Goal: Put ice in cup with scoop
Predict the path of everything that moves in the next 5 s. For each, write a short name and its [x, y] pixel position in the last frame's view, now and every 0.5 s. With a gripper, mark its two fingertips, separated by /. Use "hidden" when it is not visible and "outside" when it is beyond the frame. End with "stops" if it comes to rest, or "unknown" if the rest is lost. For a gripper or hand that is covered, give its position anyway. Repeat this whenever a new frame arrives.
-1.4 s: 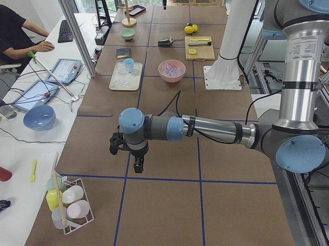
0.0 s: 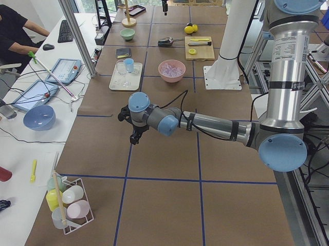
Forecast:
robot's left gripper: [137, 142]/[147, 129] [144, 119]/[154, 111] [149, 98]/[160, 91] [158, 85]/[170, 81] [165, 85]/[176, 82] [170, 84]/[181, 82] [168, 83]/[180, 81] [166, 82]/[178, 81] stops
robot's right gripper: [168, 17]/[167, 13] [169, 19]/[167, 16] [169, 19]/[167, 16] [168, 19]/[166, 17] [169, 22]/[166, 20] [171, 24]/[167, 22] [174, 29]/[169, 28] [178, 34]/[175, 33] [181, 37]/[180, 34] [182, 41]/[181, 38] [182, 43]/[182, 39]

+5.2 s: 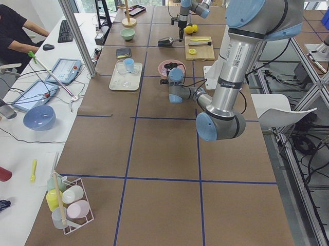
metal scoop: [168, 42] [168, 42] [168, 42] [168, 42] [166, 40] [165, 38] [164, 39] [166, 42] [168, 44] [169, 47] [170, 49]

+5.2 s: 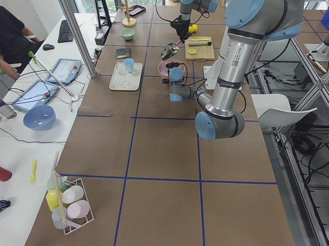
metal scoop: [171, 51] [172, 52] [173, 53] [174, 54] [175, 55] [176, 56] [176, 58] [177, 59] [177, 60] stops
robot's right gripper: [185, 44]/[183, 43] [185, 42]/[183, 40] [185, 41]/[182, 40] [185, 40]/[182, 39] [185, 40]/[182, 39] [185, 42]/[183, 41] [184, 45]/[182, 44] [184, 47]/[182, 46] [185, 50]/[183, 49] [185, 52]/[183, 51] [184, 55]/[182, 54]

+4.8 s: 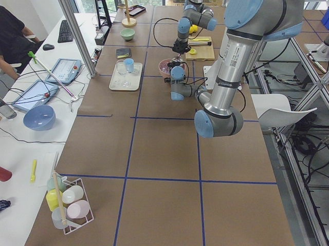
metal scoop: [176, 62] [175, 62] [174, 62] [173, 60] [172, 59] [171, 57] [167, 52] [159, 50] [149, 48] [144, 49] [139, 51]
robot's left gripper: [169, 80]/[180, 79] [169, 80]/[180, 79] [169, 80]/[180, 79] [169, 81]/[180, 79] [169, 81]/[180, 79] [169, 80]/[180, 79] [168, 81]/[180, 79] [168, 81]/[179, 80] [163, 81]/[174, 79] [160, 81]/[171, 79] [159, 81]/[171, 79]
robot's right gripper: [184, 54]/[182, 53] [184, 55]/[181, 55] [184, 57]/[182, 57] [185, 59]/[183, 58] [185, 60]/[183, 59] [184, 55]/[182, 54] [183, 54]/[181, 52] [177, 52]/[176, 51] [168, 52]/[167, 51] [161, 53]/[161, 52] [157, 55]/[157, 53]

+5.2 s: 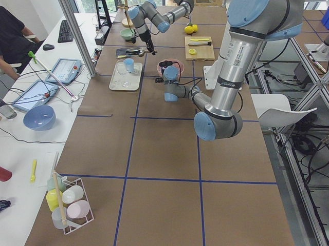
robot's right gripper: [156, 55]/[156, 54] [157, 54]/[157, 53] [158, 51]/[158, 50] [158, 49]/[157, 47] [157, 48]/[157, 46] [159, 47]/[158, 45] [162, 47]/[162, 45] [164, 47]/[163, 45] [160, 45]/[160, 43] [158, 45]/[158, 43] [157, 45]/[156, 43]

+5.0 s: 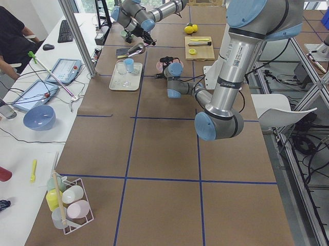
metal scoop: [138, 49] [138, 48] [138, 48] [138, 48] [138, 48] [137, 44] [138, 38] [142, 28] [143, 19] [147, 21] [151, 23]
robot's left gripper: [158, 77]/[169, 75] [158, 77]/[170, 75] [158, 76]/[170, 75] [159, 76]/[170, 75] [160, 76]/[171, 75] [160, 76]/[171, 74] [160, 76]/[172, 74] [161, 78]/[172, 76] [163, 85]/[175, 83] [165, 91]/[176, 89] [156, 98]/[168, 95]
robot's right gripper: [157, 45]/[156, 43] [155, 45]/[155, 43] [155, 43]/[154, 42] [155, 39]/[154, 38] [156, 40]/[155, 38] [155, 39]/[154, 38] [156, 33]/[155, 32] [161, 25]/[160, 24] [162, 19]/[161, 18] [164, 20]/[164, 19] [167, 29]/[167, 28]

